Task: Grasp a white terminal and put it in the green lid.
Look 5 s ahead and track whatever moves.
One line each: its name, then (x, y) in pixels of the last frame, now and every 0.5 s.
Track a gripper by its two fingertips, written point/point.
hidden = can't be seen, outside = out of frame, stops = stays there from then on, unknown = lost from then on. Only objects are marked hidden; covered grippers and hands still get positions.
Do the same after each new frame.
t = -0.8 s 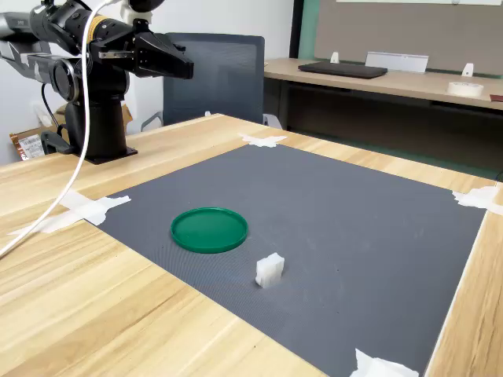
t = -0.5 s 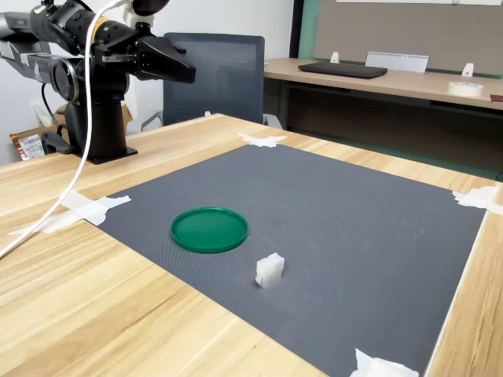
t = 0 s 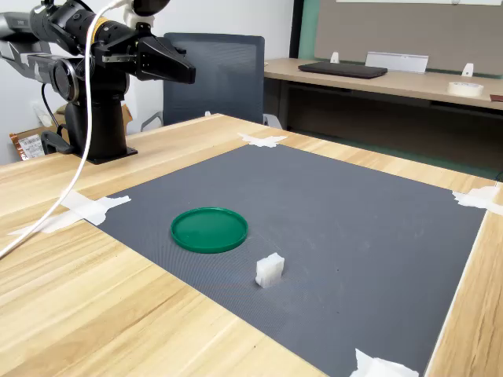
gripper: (193, 79)/(193, 79) (204, 75)/(204, 75) (233, 78)/(233, 78) (229, 85)/(229, 85) (224, 94)/(227, 95) (220, 120)/(223, 125) (227, 174)/(234, 197) (270, 184)/(288, 209) (257, 204)/(273, 235) (258, 235)/(276, 269) (265, 249)/(283, 283)

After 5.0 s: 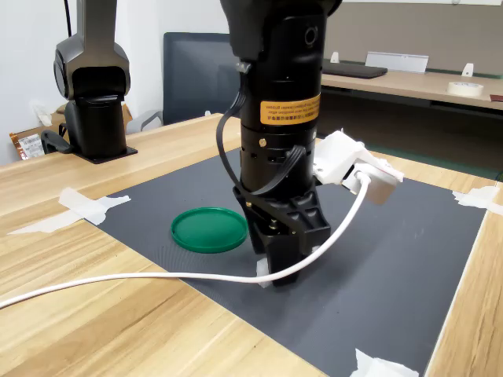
white terminal block: (270, 270) (270, 270) (278, 249) (243, 224) (208, 198) (199, 209) (196, 217) stops
gripper: (265, 249)/(283, 283) (266, 267)/(273, 280) (271, 247)/(274, 255) (260, 177)/(263, 183) (199, 189)/(201, 194) (200, 198)/(202, 203) (212, 188)/(220, 206) (272, 106)/(273, 107) outside outside (193, 26)/(193, 26)

